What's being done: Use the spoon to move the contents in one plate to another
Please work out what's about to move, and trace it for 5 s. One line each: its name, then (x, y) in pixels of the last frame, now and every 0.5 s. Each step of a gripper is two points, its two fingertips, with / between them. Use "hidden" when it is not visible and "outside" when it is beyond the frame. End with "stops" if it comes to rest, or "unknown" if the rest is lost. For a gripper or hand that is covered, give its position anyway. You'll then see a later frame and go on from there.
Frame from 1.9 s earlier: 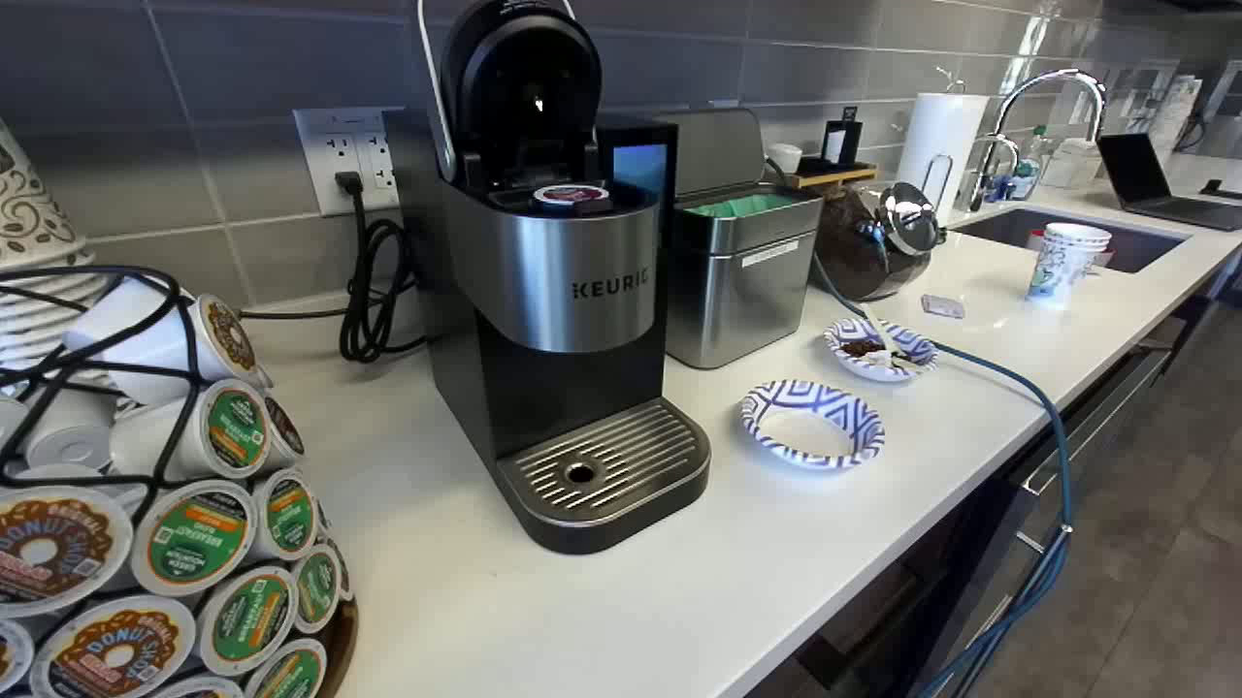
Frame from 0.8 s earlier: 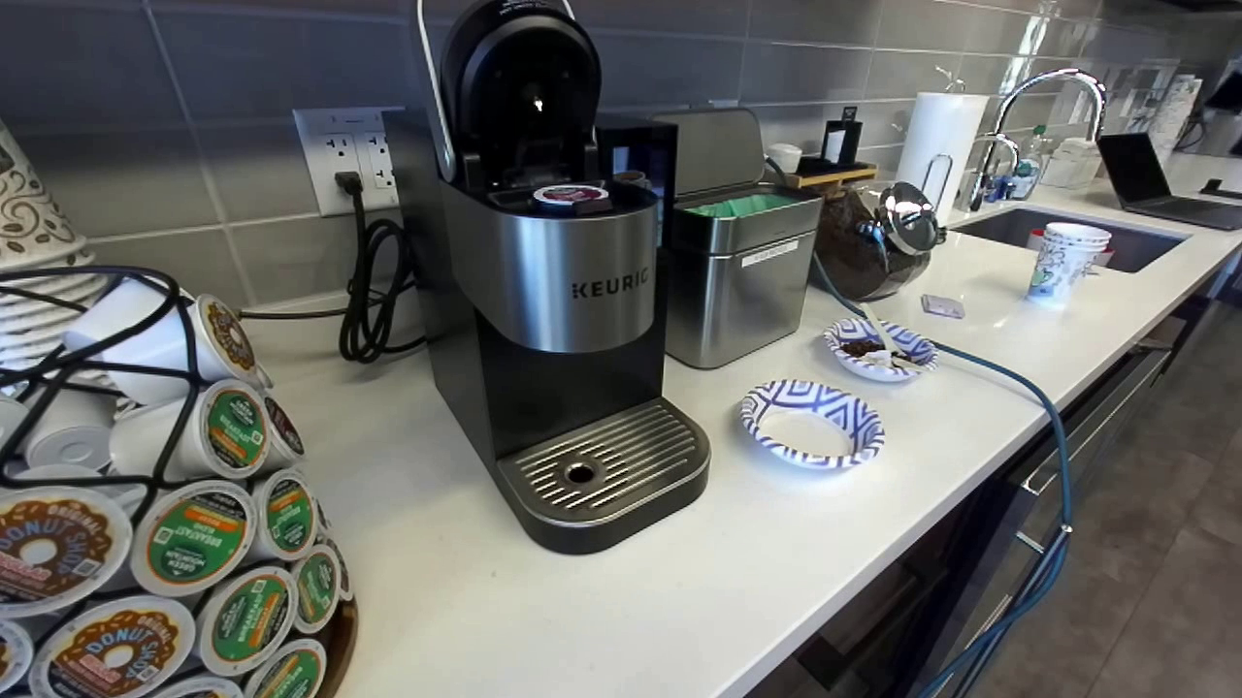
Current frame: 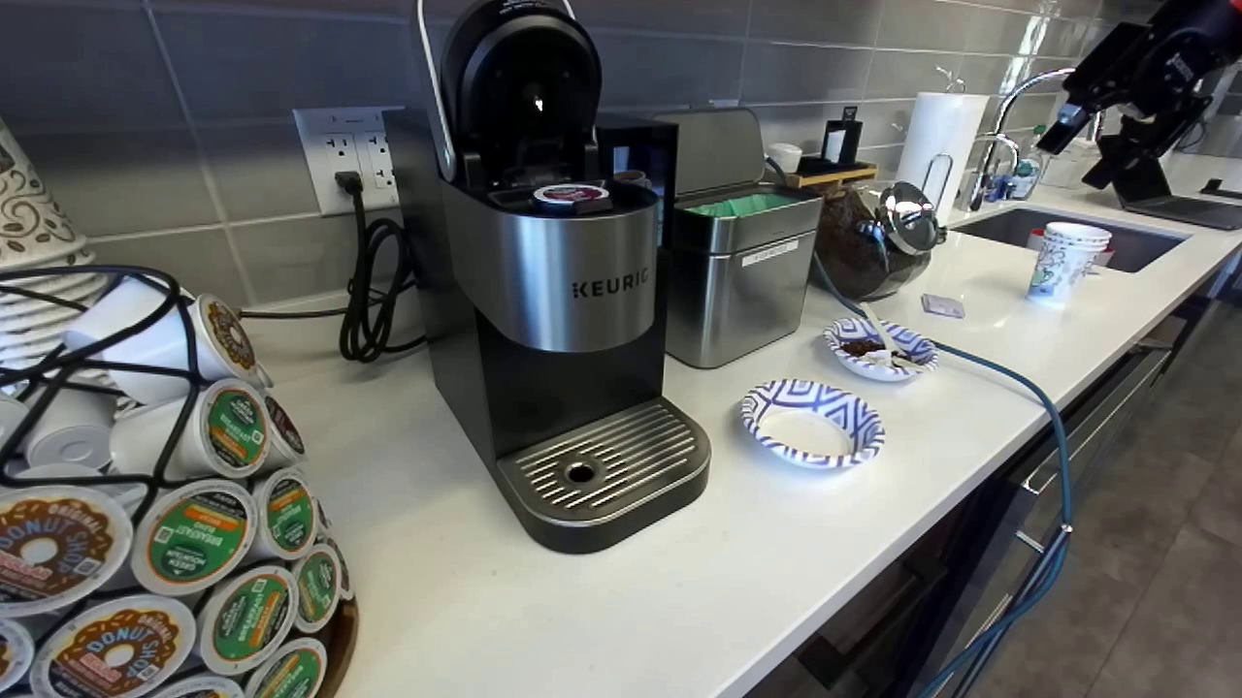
gripper: (1090, 187)/(1049, 156) (1020, 229)/(991, 193) (1011, 231)/(983, 196) (1002, 228)/(979, 193) (952, 267)/(933, 237) (933, 285)/(913, 258) (900, 300)/(883, 272) (873, 308)/(858, 282) (856, 314)/(847, 299) (862, 309)/(851, 295) (871, 315)/(861, 302)

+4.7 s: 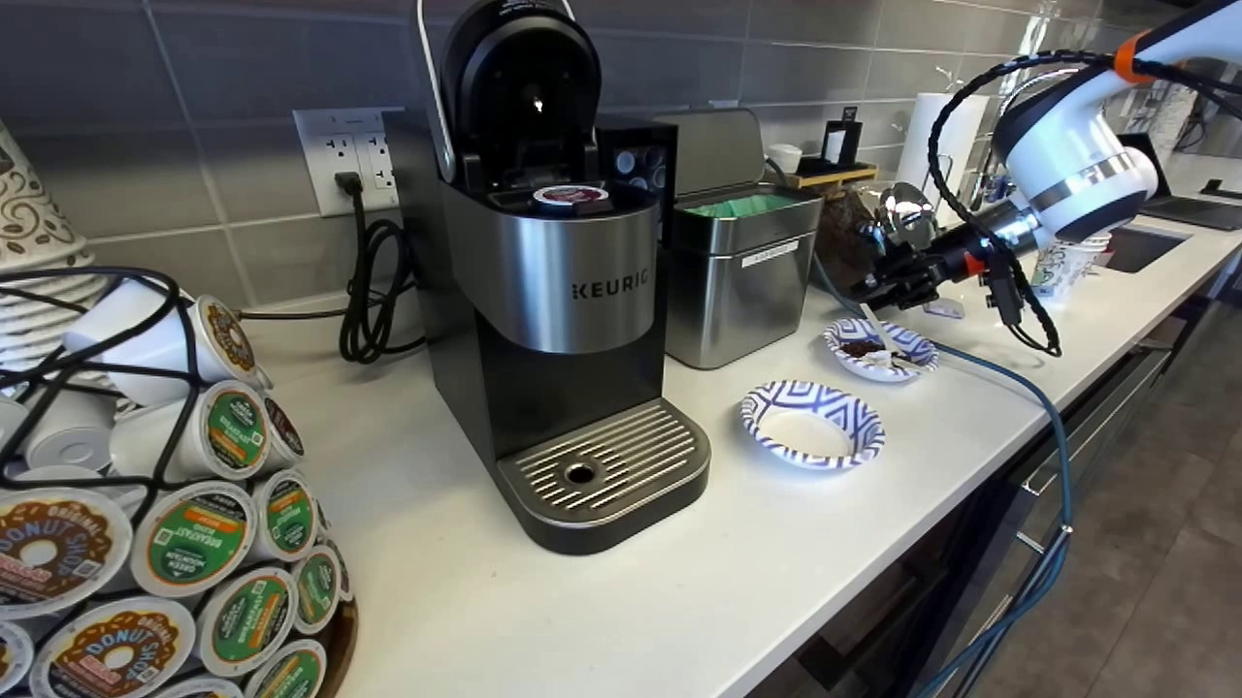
white plastic spoon: (887, 339) (887, 339) (887, 339) (887, 339) (887, 339) (887, 339) (883, 336) (885, 341) (884, 332) (883, 300) (891, 294)
gripper: (865, 310)/(854, 296) (876, 314)/(866, 300) (880, 314)/(872, 302) (878, 315)/(869, 302) (873, 316)/(866, 306) (870, 312)/(862, 300) (862, 314)/(856, 305) (855, 321)/(849, 313) (853, 309)/(853, 308) (859, 267)/(858, 265) (878, 253)/(878, 252)

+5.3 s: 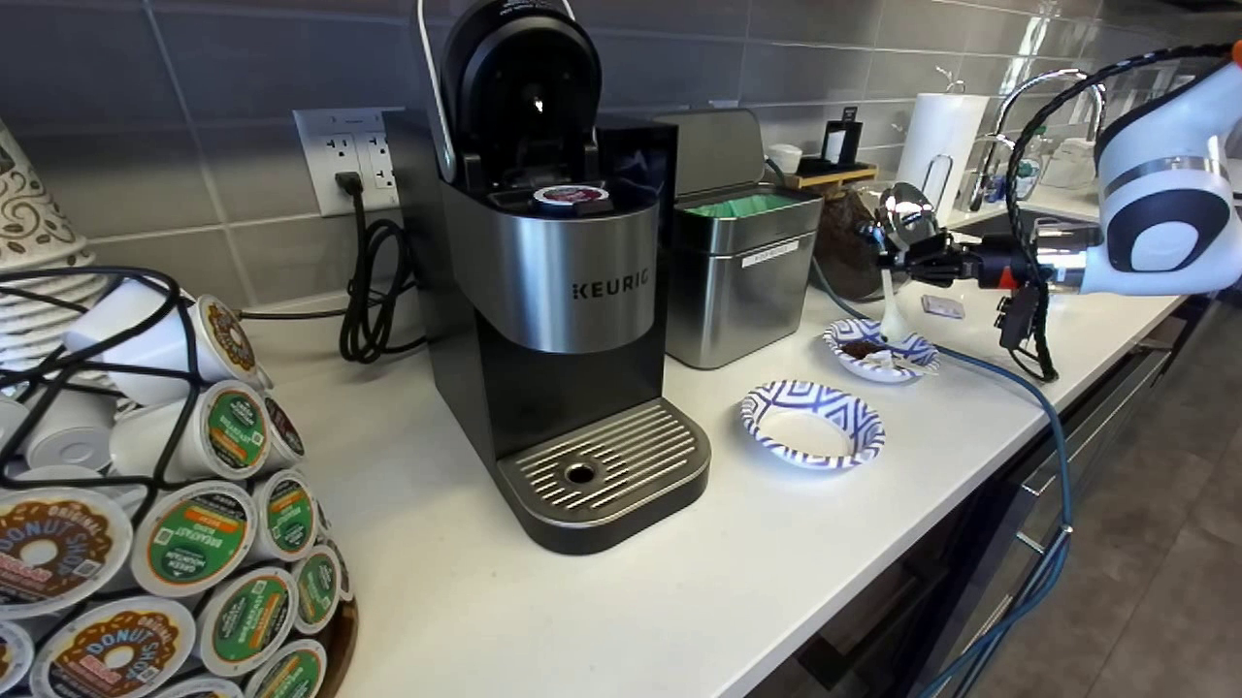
white plastic spoon: (891, 308) (885, 319) (881, 339) (884, 349) (894, 343) (900, 331) (898, 313) (893, 288) (878, 296) (843, 313) (800, 335)
spoonful of dark coffee beans: (873, 351) (873, 352) (877, 361) (885, 369) (899, 362) (908, 350) (908, 335) (905, 313) (888, 321) (850, 343) (810, 399)
gripper: (877, 266)/(876, 265) (873, 271)/(872, 270) (863, 294)/(862, 293) (860, 313)/(860, 311) (858, 324)/(857, 322) (865, 302)/(865, 299) (851, 301)/(851, 298) (848, 248)/(849, 245) (825, 257)/(826, 254) (801, 263)/(802, 261) (763, 277)/(763, 276)

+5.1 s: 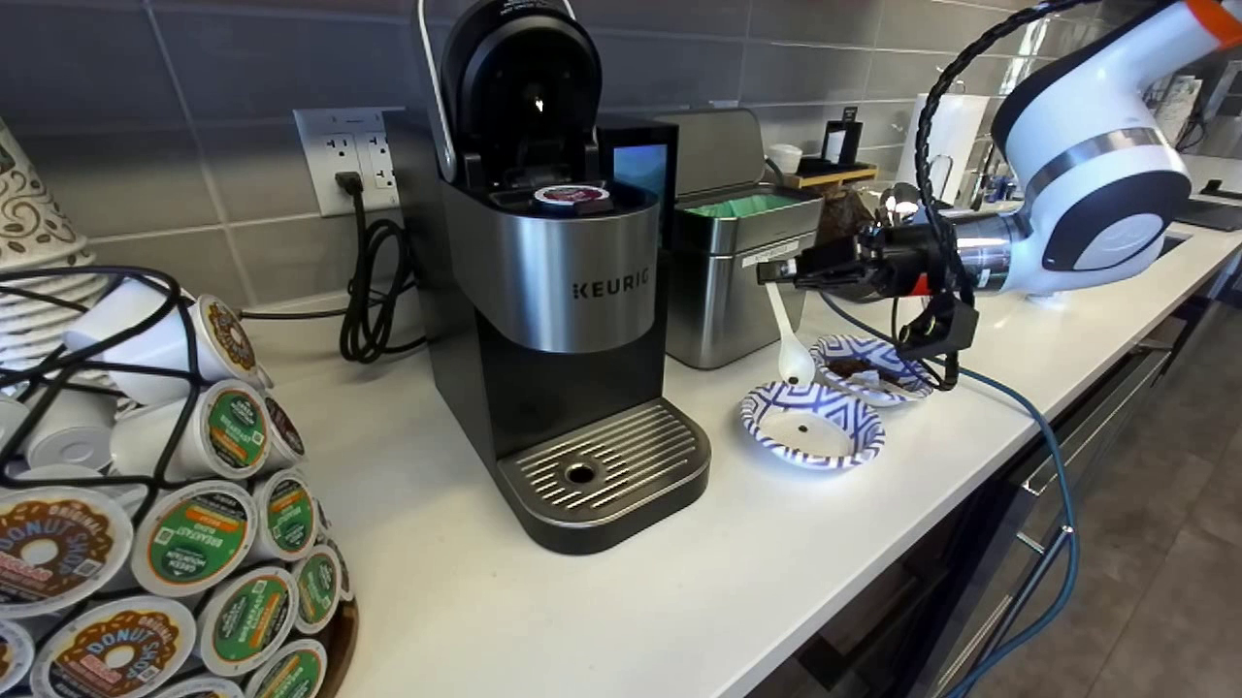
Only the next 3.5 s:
white plastic spoon: (788, 341) (799, 292) (828, 280) (885, 266) (926, 271) (902, 317) (879, 338) (866, 354)
gripper: (758, 278)/(758, 277) (775, 229)/(775, 228) (804, 227)/(803, 225) (880, 206)/(880, 204) (899, 250)/(898, 247) (873, 289)/(873, 287) (858, 296)/(857, 294) (868, 295)/(861, 273)

